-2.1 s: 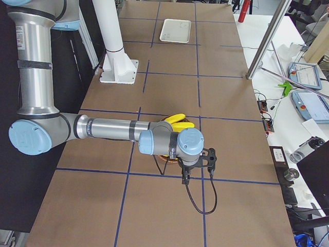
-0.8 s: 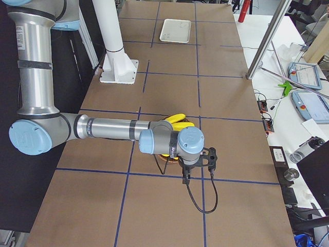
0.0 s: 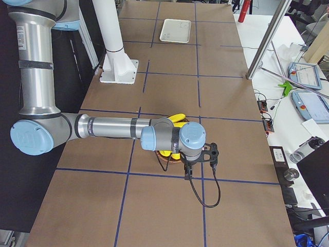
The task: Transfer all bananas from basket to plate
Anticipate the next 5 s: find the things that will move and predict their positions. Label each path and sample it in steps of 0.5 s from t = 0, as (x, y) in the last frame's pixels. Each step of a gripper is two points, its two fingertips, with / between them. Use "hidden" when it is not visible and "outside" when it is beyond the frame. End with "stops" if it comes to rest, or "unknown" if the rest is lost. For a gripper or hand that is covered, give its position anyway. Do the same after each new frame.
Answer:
yellow banana: (172, 120) (172, 120) (172, 120) (172, 120) (172, 120) (172, 120) (172, 120) (172, 120) (172, 120) (175, 114) (181, 103)
robot's right gripper: (188, 155)/(188, 174) (195, 134)/(197, 152) (189, 110)/(193, 124) (177, 101)/(182, 114) (170, 108)/(175, 118) (169, 112)/(174, 120) (168, 114)/(173, 122) (168, 116)/(173, 123) (168, 117)/(172, 123) (170, 116)/(172, 120) (177, 103)/(179, 107)

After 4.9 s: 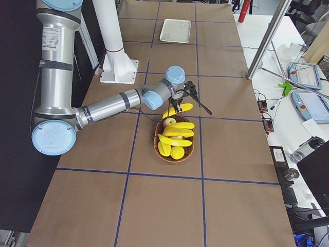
yellow banana: (177, 110) (192, 81) (193, 64) (187, 55) (183, 53) (179, 51) (178, 50) (177, 50) (179, 50) (181, 49) (182, 47)
robot's left gripper: outside outside/(190, 2) (190, 15)/(193, 16) (189, 24)/(195, 22) (183, 40)/(189, 36) (176, 49)/(182, 46) (176, 54)/(181, 51) (177, 54)/(181, 52) (178, 54)/(181, 53) (181, 53)/(183, 52) (185, 49)/(187, 49)
robot's right gripper: (175, 107)/(177, 112) (189, 78)/(189, 83) (188, 59)/(188, 64) (178, 52)/(178, 57) (173, 48)/(173, 53) (171, 48)/(171, 53) (171, 49)/(171, 53) (171, 49)/(171, 54) (171, 49)/(171, 54) (171, 44)/(171, 57) (175, 43)/(175, 56)

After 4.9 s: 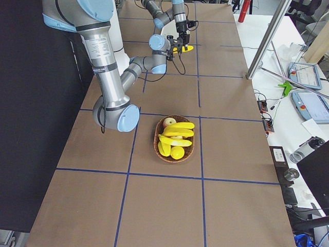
yellow banana: (182, 49) (181, 38) (181, 27) (180, 19) (181, 21) (181, 23) stops
robot's left gripper: (184, 51)/(186, 51) (182, 35)/(183, 36) (179, 24)/(179, 26) (183, 19)/(183, 21) (183, 19)/(184, 21) (183, 18)/(183, 22) (183, 18)/(183, 23) (183, 20)/(183, 24) stops
robot's right gripper: (174, 43)/(174, 56) (177, 43)/(176, 57) (180, 49)/(179, 62) (186, 53)/(184, 67) (186, 54)/(185, 68) (186, 57)/(184, 71) (185, 71)/(185, 84) (181, 95)/(183, 109) (176, 114)/(179, 127) (174, 124)/(178, 133) (172, 127)/(176, 136)

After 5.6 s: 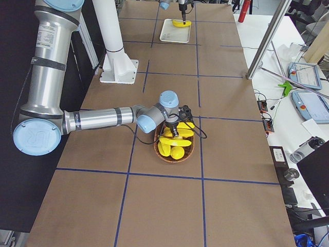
yellow banana: (178, 132) (178, 133) (178, 133) (178, 133) (179, 133) (181, 129) (183, 123) (186, 113) (188, 92) (190, 72) (190, 55)
robot's left gripper: (184, 20)/(184, 25) (184, 20)/(184, 25) (184, 20)/(185, 25) (184, 20)/(185, 25) (184, 20)/(185, 25) (184, 20)/(185, 25) (184, 20)/(185, 25) (185, 21)/(186, 25) (189, 27)/(191, 30) (189, 40)/(192, 41) (186, 44)/(192, 42)
robot's right gripper: (172, 129)/(175, 136) (172, 130)/(174, 136) (172, 131)/(175, 137) (172, 131)/(175, 138) (173, 132)/(175, 139) (173, 132)/(175, 139) (176, 127)/(178, 133) (181, 111)/(183, 118) (194, 82)/(194, 88) (194, 63)/(194, 68) (183, 52)/(183, 58)

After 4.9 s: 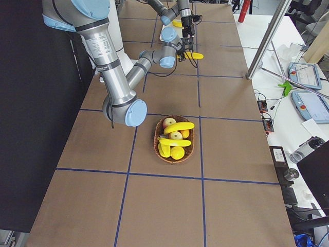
yellow banana: (191, 56) (187, 53) (184, 52) (184, 52) (184, 51) (184, 49) (187, 41) (186, 32) (182, 23) (181, 25) (180, 28)
robot's left gripper: (187, 44)/(192, 43) (185, 46)/(191, 43) (183, 52)/(189, 49) (182, 54)/(187, 52) (183, 55)/(185, 54) (185, 54)/(187, 53) (190, 46)/(192, 46) (188, 28)/(189, 29) (184, 22)/(184, 23) stops
robot's right gripper: (185, 54)/(185, 59) (178, 51)/(178, 56) (176, 49)/(176, 54) (176, 49)/(176, 54) (176, 49)/(176, 54) (175, 44)/(176, 56) (180, 46)/(180, 59) (184, 59)/(185, 72) (182, 75)/(183, 88) (179, 85)/(181, 97) (175, 97)/(178, 109)

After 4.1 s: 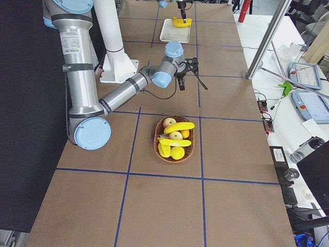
yellow banana: (182, 22) (181, 25) (180, 29) stops
yellow banana: (175, 143) (175, 143) (175, 143) (175, 143) (175, 143) (175, 143) (175, 142) (176, 140) (187, 118) (198, 96) (200, 79)
robot's left gripper: (184, 23)/(184, 24) (182, 21)/(183, 24) (183, 21)/(184, 24) (184, 22)/(185, 25) (184, 25)/(185, 27) (184, 26)/(185, 28) (184, 26)/(185, 28) (184, 26)/(185, 28) (184, 26)/(185, 28) (185, 27)/(186, 29) (188, 30)/(191, 31)
robot's right gripper: (182, 76)/(183, 89) (178, 85)/(181, 98) (174, 99)/(178, 111) (168, 115)/(170, 129) (165, 134)/(165, 149) (169, 135)/(169, 151) (169, 134)/(169, 148) (169, 136)/(169, 143) (171, 133)/(172, 139) (192, 108)/(193, 115) (200, 69)/(200, 74)

